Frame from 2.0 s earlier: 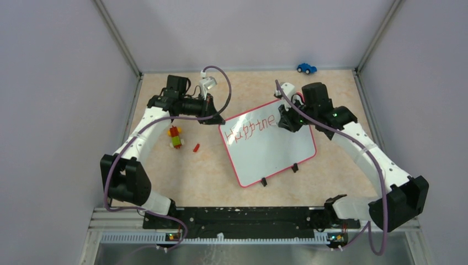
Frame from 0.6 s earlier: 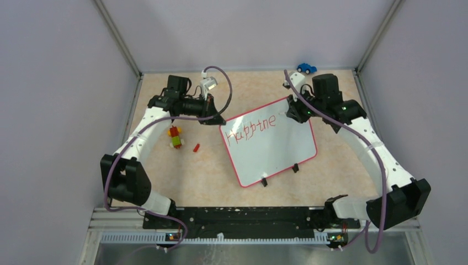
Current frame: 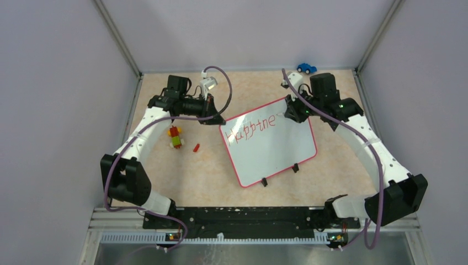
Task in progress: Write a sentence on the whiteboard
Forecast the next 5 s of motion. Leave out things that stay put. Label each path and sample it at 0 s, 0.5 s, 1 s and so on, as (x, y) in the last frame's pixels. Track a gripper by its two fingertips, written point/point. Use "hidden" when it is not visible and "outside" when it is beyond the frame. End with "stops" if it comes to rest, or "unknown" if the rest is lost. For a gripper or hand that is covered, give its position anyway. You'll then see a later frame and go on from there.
robot's right gripper: (286, 114)/(287, 113) (286, 116)/(286, 116) (288, 117)/(288, 117) (290, 123)/(291, 123) (286, 125)/(286, 125) (294, 116)/(295, 115) (293, 114)/(294, 114) (294, 113)/(295, 113) (293, 110)/(293, 110) (290, 114)/(291, 114) (293, 116)/(293, 116)

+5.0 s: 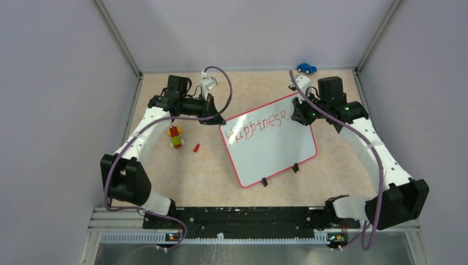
red whiteboard marker: (292, 118) (295, 120) (294, 124) (288, 129) (273, 140) (259, 152) (252, 157) (252, 157) (251, 157) (251, 159) (251, 166)
robot's right gripper: (293, 117)/(294, 116) (296, 119)/(296, 119) (294, 123)/(294, 122) (288, 127)/(288, 127) (270, 144)/(270, 143) (257, 157)/(257, 156) (249, 159)/(250, 159) (249, 160)/(249, 159) (252, 156)/(253, 156) (251, 159)/(251, 158) (254, 169)/(254, 168)

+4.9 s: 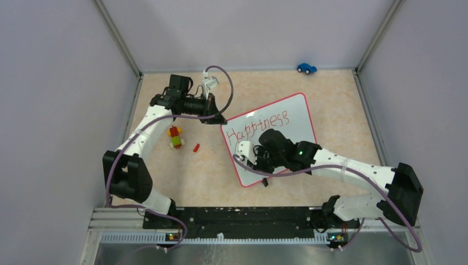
red whiteboard marker: (252, 166) (250, 162) (249, 159) (249, 158) (251, 160) (253, 165) (253, 165) (255, 159) (257, 157) (260, 161) (263, 161)
robot's right gripper: (254, 168)/(254, 167) (252, 162)/(252, 161) (250, 156)/(250, 155) (251, 157)/(251, 156) (254, 158)/(254, 157) (256, 166)/(256, 165) (256, 164)/(256, 164) (256, 158)/(256, 157) (258, 155)/(258, 155) (261, 162)/(261, 161) (263, 162)/(263, 161)

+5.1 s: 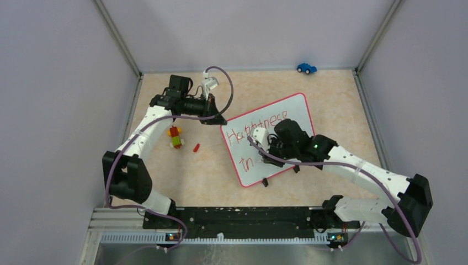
red whiteboard marker: (264, 160) (265, 155) (269, 152) (269, 153) (270, 154) (270, 155) (271, 157) (272, 158) (273, 159) (273, 153) (275, 153)
robot's right gripper: (265, 159)/(265, 159) (266, 154)/(267, 154) (270, 151)/(270, 151) (266, 148)/(266, 148) (269, 158)/(269, 158) (270, 155)/(271, 155) (271, 148)/(272, 147) (272, 156)/(273, 155) (273, 159)/(274, 159) (272, 152)/(272, 152) (276, 152)/(276, 151)

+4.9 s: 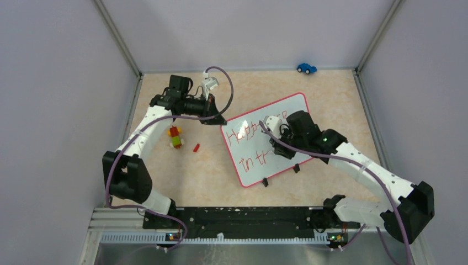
red whiteboard marker: (275, 152) (276, 158) (278, 156) (280, 153) (279, 151) (278, 154) (279, 157) (282, 155) (283, 154) (289, 147) (290, 145)
robot's right gripper: (276, 150)/(276, 150) (277, 159)/(277, 159) (278, 156)/(278, 156) (281, 153)/(281, 153) (280, 148)/(280, 148) (278, 153)/(278, 152) (281, 156)/(281, 156) (284, 155)/(284, 155) (284, 153)/(284, 152) (290, 146)/(290, 145) (291, 144)/(291, 143)

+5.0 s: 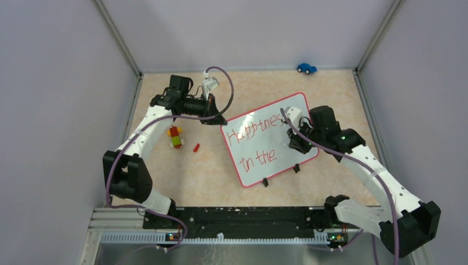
robot's right gripper: (291, 144)/(291, 143) (291, 145)/(291, 144) (289, 145)/(289, 145) (287, 150)/(287, 149) (289, 153)/(290, 152) (291, 145)/(291, 144) (291, 146)/(291, 146) (292, 153)/(293, 153) (294, 145)/(295, 145) stops

